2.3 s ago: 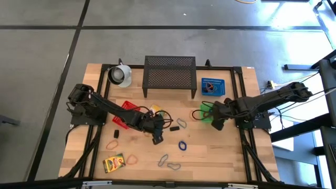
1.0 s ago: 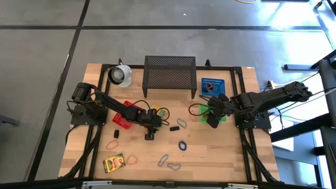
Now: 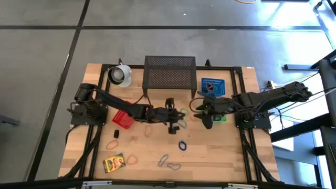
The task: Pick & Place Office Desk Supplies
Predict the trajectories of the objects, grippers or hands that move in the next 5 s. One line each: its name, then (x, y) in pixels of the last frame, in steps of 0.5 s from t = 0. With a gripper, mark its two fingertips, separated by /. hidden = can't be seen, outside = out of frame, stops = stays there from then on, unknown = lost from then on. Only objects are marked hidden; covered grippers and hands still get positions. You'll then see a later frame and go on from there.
pale green rubber band: (184, 112) (188, 106) (188, 103) (190, 101) (201, 99) (210, 93) (212, 91) stops
blue hair tie: (182, 145) (182, 145) (182, 145) (182, 145) (182, 145) (182, 145) (182, 145) (182, 146) (184, 144) (190, 137) (195, 130)
robot's left gripper: (186, 115)/(186, 115) (189, 108)/(189, 108) (190, 106)/(190, 106) (190, 105)/(190, 107) (186, 105)/(188, 111) (186, 108)/(188, 114) (183, 134)/(184, 140) (184, 140)/(184, 146) (181, 141)/(181, 144) (185, 139)/(185, 140) (195, 127)/(195, 127)
robot's right gripper: (194, 115)/(196, 109) (189, 107)/(192, 101) (190, 103)/(191, 101) (192, 102)/(192, 101) (208, 103)/(208, 103) (214, 111)/(215, 110) (212, 112)/(216, 107) (209, 114)/(213, 109) (206, 117)/(210, 114) (207, 120)/(210, 117) (199, 125)/(201, 121)

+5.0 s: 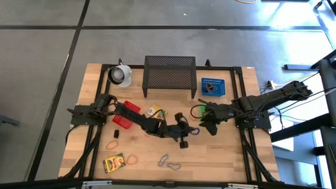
blue hair tie: (195, 131) (200, 122) hidden (207, 112) (209, 111) hidden hidden hidden (211, 112) stops
robot's left gripper: (195, 129)/(195, 129) (200, 117)/(200, 117) (201, 114)/(201, 114) (201, 111)/(202, 113) (197, 109)/(200, 115) (187, 103)/(189, 108) (164, 110)/(166, 116) (145, 125)/(146, 131) (134, 143)/(134, 149) (134, 153)/(132, 159) (132, 155)/(132, 157)
robot's right gripper: (199, 125)/(201, 121) (201, 126)/(202, 119) (202, 120)/(203, 115) (205, 115)/(205, 114) (217, 111)/(218, 111) (218, 113)/(218, 112) (214, 115)/(218, 112) (208, 112)/(214, 108) (205, 110)/(211, 107) (203, 109)/(209, 106) (202, 107)/(208, 104)

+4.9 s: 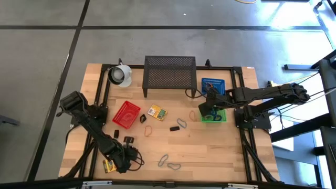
round orange rubber band: hidden hidden (170, 128) (177, 121) (182, 115) (183, 115) (189, 110) (205, 98) hidden hidden hidden
robot's left gripper: (132, 154)/(132, 158) (138, 150)/(137, 150) (168, 126)/(168, 126) (178, 115)/(178, 115) (179, 114)/(180, 114) (180, 114)/(180, 114) (179, 112)/(180, 116) (177, 98)/(180, 104) (173, 86)/(178, 91) (172, 86)/(176, 91) (171, 88)/(175, 93)
robot's right gripper: (202, 107)/(208, 105) (198, 107)/(204, 104) (187, 117)/(190, 112) (183, 122)/(185, 113) (179, 119)/(181, 111) (180, 115)/(180, 115) (185, 111)/(185, 111) (211, 94)/(211, 94) (216, 83)/(216, 83) (215, 84)/(216, 84) (214, 84)/(219, 82)

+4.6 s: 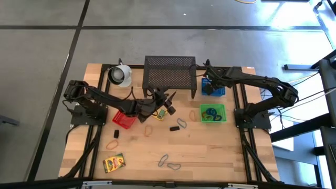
oval orange rubber band: (148, 131) (148, 131) (148, 131) hidden hidden hidden hidden (190, 122) (194, 114) stops
robot's left gripper: (172, 87)/(176, 92) (171, 90)/(175, 95) (160, 123)/(161, 129) (150, 131)/(151, 137) (149, 132)/(150, 137) (153, 133)/(153, 133) (181, 132)/(181, 132) (191, 119)/(191, 119) (195, 112)/(195, 113) stops
robot's right gripper: (215, 84)/(216, 84) (214, 83)/(221, 80) (215, 84)/(222, 82) (211, 91)/(217, 89) (210, 95)/(215, 92) (210, 99)/(214, 95) (199, 117)/(199, 110) (197, 122)/(194, 112) (192, 119)/(190, 109) (191, 118)/(190, 111) (191, 115)/(191, 114)

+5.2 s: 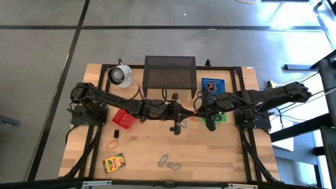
oval orange rubber band: (194, 117) (207, 104) (215, 96) hidden hidden hidden (209, 88) stops
black oblong band: (174, 128) (174, 128) (174, 128) (174, 128) (174, 128) (174, 128) (174, 128) (174, 128) (177, 127) (193, 122) (203, 118)
robot's left gripper: (194, 114)/(195, 114) (189, 105)/(191, 111) (187, 101)/(191, 108) (182, 92)/(187, 98) (181, 87)/(185, 93) (170, 106)/(174, 111) (173, 126)/(175, 132) (172, 126)/(174, 132) (174, 129)/(174, 130) (191, 125)/(191, 125) (203, 118)/(203, 118)
robot's right gripper: (192, 115)/(192, 115) (205, 107)/(205, 107) (219, 90)/(219, 90) (215, 83)/(215, 83) (213, 88)/(215, 87) (215, 86)/(221, 83) (218, 83)/(223, 79) (216, 86)/(221, 83) (215, 88)/(220, 84) (214, 94)/(217, 89) (215, 116)/(213, 109)

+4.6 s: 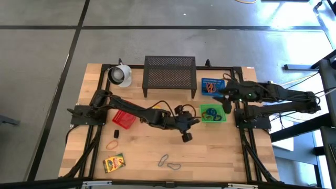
black oblong band: (197, 121) (204, 117) (208, 115) (208, 115) (208, 115) (208, 114) (207, 114) (205, 114) (204, 112) (205, 110) hidden
robot's left gripper: (195, 123)/(195, 123) (204, 117)/(204, 117) (206, 116)/(206, 116) (206, 115)/(206, 115) (205, 115)/(205, 116) (204, 116)/(204, 116) (203, 115)/(203, 115) (203, 117)/(203, 117) (203, 114)/(203, 115) (200, 107)/(203, 114) (188, 90)/(192, 97)
robot's right gripper: (213, 97)/(216, 92) (214, 117)/(211, 110) (206, 119)/(203, 109) (204, 117)/(203, 113) (204, 117)/(203, 116) (205, 117)/(204, 117) (205, 119)/(203, 112) (203, 116)/(202, 109) (203, 113)/(203, 112) (205, 108)/(205, 108) (215, 90)/(215, 90)

